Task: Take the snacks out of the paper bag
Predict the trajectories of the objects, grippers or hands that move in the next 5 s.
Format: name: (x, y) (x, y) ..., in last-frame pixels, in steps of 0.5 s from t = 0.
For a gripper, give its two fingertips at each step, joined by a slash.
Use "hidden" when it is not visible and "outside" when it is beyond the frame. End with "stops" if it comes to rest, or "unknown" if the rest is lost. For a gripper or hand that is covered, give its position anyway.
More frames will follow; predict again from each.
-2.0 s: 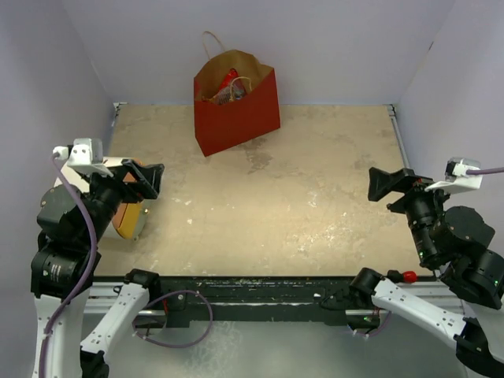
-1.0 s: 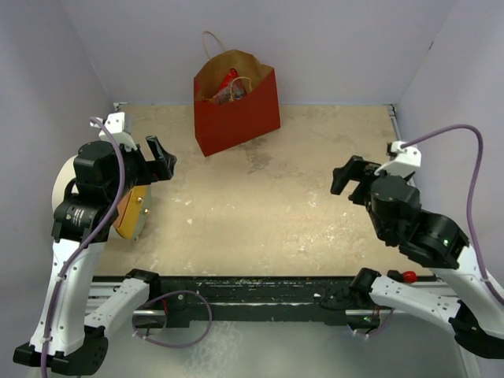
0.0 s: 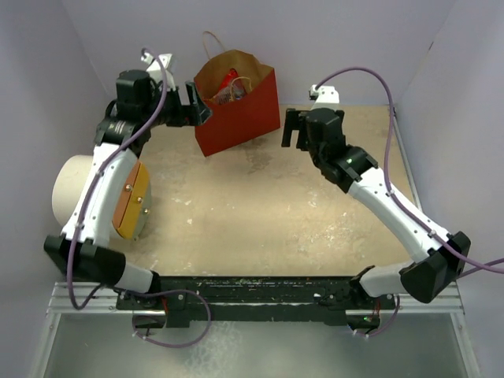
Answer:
red paper bag: (235, 104) (235, 104) (235, 104) (235, 104) (237, 163) (241, 218) (247, 215) (252, 213) (254, 211) stops
large red snack pack: (228, 88) (228, 88) (228, 88) (228, 88) (225, 157) (227, 223) (231, 221) (233, 218) (234, 217) stops
small silver snack packet: hidden hidden hidden hidden hidden (263, 218) (264, 216) (264, 212) (264, 209) stops
robot's left gripper: (186, 111)/(211, 112) (221, 93)/(236, 98) (230, 83)/(238, 86) (239, 91)/(239, 91) (238, 145)/(238, 145) (279, 203)/(279, 203) (302, 179)/(302, 179) (269, 165)/(294, 174) (177, 182)/(207, 178) (180, 204)/(209, 195) (202, 181)/(202, 181)
robot's right gripper: (287, 130)/(318, 130) (314, 120)/(345, 119) (311, 124)/(342, 120) (310, 127)/(340, 126) (305, 166)/(332, 167) (304, 172)/(330, 173) (310, 170)/(338, 171) (316, 161)/(346, 162) (304, 163)/(328, 160) (292, 190)/(309, 181) (288, 184)/(288, 184)

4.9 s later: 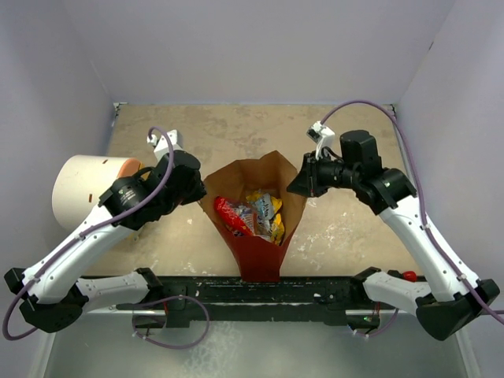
red paper bag: (254, 211) (238, 191) (229, 179) (229, 179) (226, 177) (217, 172) (219, 173) (228, 180) (228, 180) (238, 189) (240, 193)
large red snack pack: (234, 217) (217, 194) (212, 180) (215, 180) (211, 178) (199, 170) (203, 177) (214, 184) (216, 184) (225, 184) (245, 196)
small silver snack packet: (264, 209) (248, 190) (243, 178) (245, 179) (240, 178) (226, 175) (221, 173) (230, 174) (232, 174) hidden hidden
small yellow candy packet: (276, 228) (258, 206) (250, 193) (251, 193) (245, 193) (230, 194) (225, 194) (230, 198) (231, 198) hidden hidden
robot's left gripper: (202, 185)/(204, 185) (192, 151)/(192, 151) (181, 153)/(192, 148) (159, 156)/(184, 143) (173, 147)/(175, 146) (170, 129)/(170, 129) (208, 136)/(208, 136) (238, 152)/(238, 152) (237, 152)/(237, 152) (228, 147)/(228, 147) (227, 145)/(227, 145)
robot's right gripper: (287, 187)/(289, 186) (277, 156)/(277, 156) (274, 155)/(274, 155) (274, 155)/(274, 155) (274, 155)/(274, 155) (270, 157)/(270, 157) (266, 176)/(267, 176) (289, 203)/(290, 203) (296, 182)/(321, 176) (256, 149)/(276, 145) (237, 176)/(257, 170)

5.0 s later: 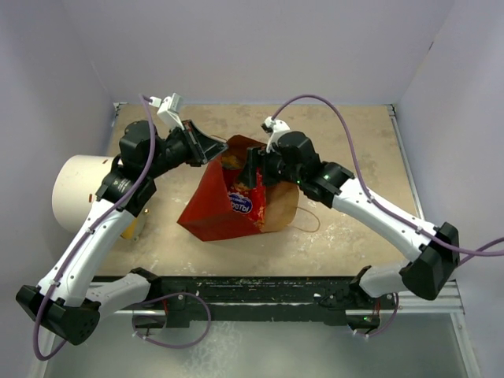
red paper bag: (240, 194) (239, 195) (239, 195) (237, 194) (236, 192) (237, 192) (239, 192) (231, 185) (223, 179) (224, 181) (227, 187)
large red snack pack: (247, 197) (249, 198) (251, 199) (248, 197) (242, 195) (248, 195) (256, 193) (289, 173) (323, 152) (361, 170) (356, 178)
small silver snack packet: hidden hidden hidden hidden hidden hidden (235, 178) (229, 177) (224, 177) (223, 180) (225, 182)
small yellow candy packet: hidden hidden hidden hidden hidden hidden hidden hidden (229, 194) (229, 201) (232, 204)
robot's left gripper: (227, 145)/(227, 145) (228, 146)/(228, 146) (228, 150)/(228, 150) (227, 152)/(227, 152) (223, 151)/(223, 151) (220, 155)/(220, 155) (216, 155)/(216, 155) (215, 155)/(215, 155) (207, 154)/(207, 154) (197, 139)/(197, 139) (198, 135)/(198, 135)
robot's right gripper: (239, 177)/(258, 171) (251, 198)/(272, 190) (243, 193)/(266, 187) (239, 192)/(255, 186) (240, 184)/(243, 183) (249, 180)/(250, 179) (265, 175)/(265, 175) (285, 145)/(285, 145) (340, 102)/(340, 102) (379, 145)/(379, 145) (350, 144)/(351, 143)

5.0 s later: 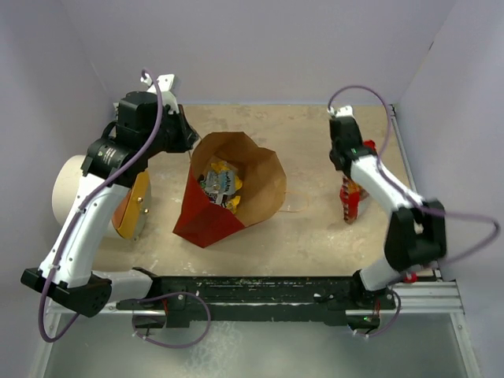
red paper bag: (228, 187) (226, 187) (220, 191) (215, 199) (209, 208) (207, 210) stops
large red snack pack: (358, 180) (333, 162) (325, 154) stops
small silver snack packet: (225, 182) (224, 182) (221, 184) (217, 188) (213, 192) (212, 193) (211, 194) (210, 194) (209, 194) (210, 198) (223, 208)
small yellow candy packet: (232, 204) (230, 204) (225, 206) (217, 210) (209, 213) (206, 214) (205, 214) hidden hidden (203, 217) (204, 217)
robot's left gripper: (197, 135)/(197, 135) (195, 136)/(195, 136) (174, 120)/(174, 120) (221, 161)/(221, 161) (224, 181)/(224, 181) (216, 189)/(216, 189) (210, 183)/(210, 183) (210, 182)/(210, 182) (210, 182)/(210, 182) (207, 178)/(207, 178) (203, 176)/(203, 176)
robot's right gripper: (360, 149)/(360, 149) (309, 130)/(325, 130) (309, 149)/(326, 149) (280, 161)/(295, 155) (255, 220)/(257, 202) (231, 236)/(229, 220) (225, 227)/(221, 212) (219, 210)/(213, 194) (210, 199)/(208, 195) (208, 189)/(208, 189) (225, 208)/(225, 208)

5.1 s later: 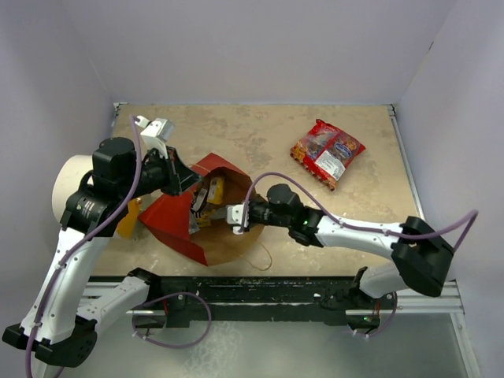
small silver snack packet: (227, 210) (240, 208) hidden hidden hidden hidden (354, 185) (357, 195) hidden (357, 195) (357, 195)
robot's right gripper: (227, 206)/(227, 206) (250, 203)/(250, 203) (296, 180)/(296, 180) (348, 166)/(348, 166) (365, 176)/(365, 176) (352, 167)/(352, 167) (368, 189)/(369, 189) (352, 171)/(370, 178) (273, 206)/(281, 186) (221, 231)/(219, 210) (201, 229)/(201, 209)

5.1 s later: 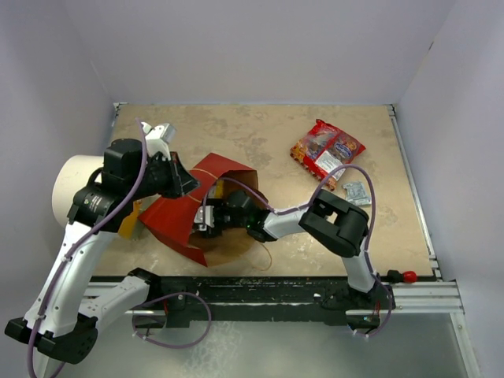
robot's right gripper: (199, 227)/(199, 207) (199, 224)/(200, 210) (202, 220)/(202, 214) (224, 221)/(225, 216) (275, 217)/(277, 213) (314, 194)/(318, 195) (308, 201)/(317, 203) (290, 187)/(308, 184) (242, 231)/(247, 211) (215, 212)/(218, 192) (208, 196)/(213, 180)

